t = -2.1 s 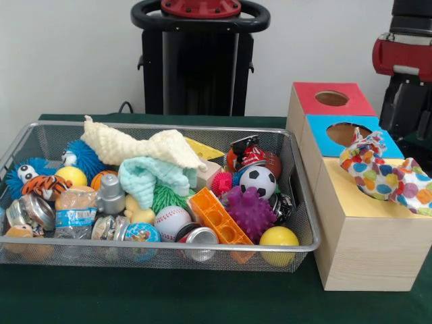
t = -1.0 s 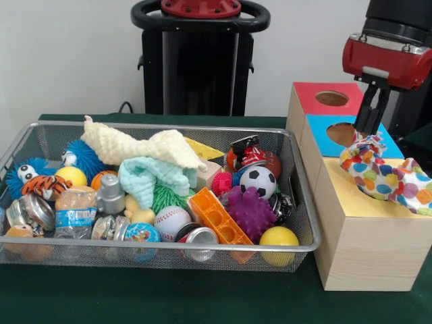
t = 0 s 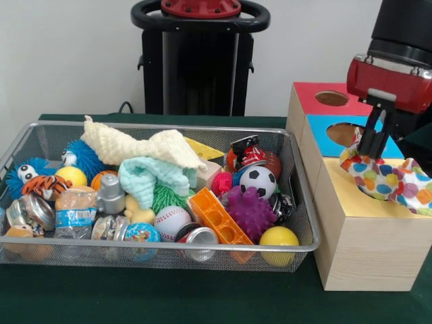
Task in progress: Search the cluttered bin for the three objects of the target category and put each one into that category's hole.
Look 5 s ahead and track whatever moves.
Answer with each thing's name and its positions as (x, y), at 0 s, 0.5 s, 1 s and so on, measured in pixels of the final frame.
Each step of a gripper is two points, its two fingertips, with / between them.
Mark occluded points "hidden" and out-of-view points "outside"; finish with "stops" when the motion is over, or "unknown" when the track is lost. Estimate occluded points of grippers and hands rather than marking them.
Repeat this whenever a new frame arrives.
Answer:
colorful polka-dot cloth: (386, 178) (383, 181) (383, 182) (387, 182) (387, 184) (385, 189) (386, 189) (387, 186) stops
gripper: (364, 149)/(364, 149) (358, 169)/(358, 169) (358, 178)/(358, 178) (363, 181)/(363, 181) (373, 201)/(373, 201) (377, 219)/(377, 219) (377, 219)/(377, 219) (386, 184)/(386, 184) (416, 145)/(416, 145) (417, 151)/(417, 151) (412, 185)/(412, 185)

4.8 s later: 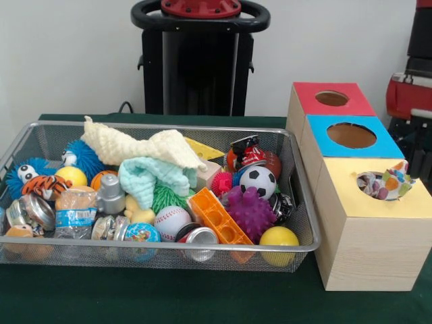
gripper: (414, 175)/(414, 175) (406, 200)/(406, 200) (398, 209)/(398, 209) (403, 212)/(403, 212) (396, 218)/(396, 218) (354, 231)/(354, 231) (373, 214)/(373, 214) (404, 196)/(404, 196) (384, 200)/(384, 200) (375, 204)/(375, 204) (377, 204)/(377, 204)

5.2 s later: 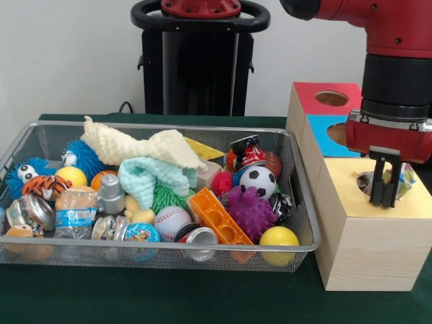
gripper: (376, 204)/(376, 204) (383, 198)/(383, 198) (388, 195)/(388, 195) (384, 196)/(384, 196) (384, 197)/(384, 197) (377, 195)/(377, 195) (364, 192)/(364, 192) (367, 199)/(367, 199) (370, 203)/(370, 203) (375, 214)/(375, 214) (373, 215)/(373, 215)

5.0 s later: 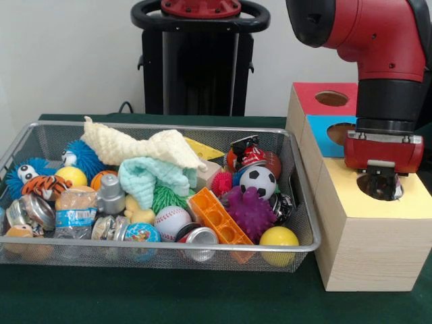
gripper: (373, 215)/(373, 215) (372, 214)/(372, 214) (367, 200)/(367, 200) (369, 170)/(369, 170) (366, 117)/(366, 117) (321, 62)/(321, 62) (300, 54)/(300, 54) (310, 63)/(310, 63) (312, 63)/(312, 63) (311, 64)/(311, 64) (309, 62)/(309, 62)

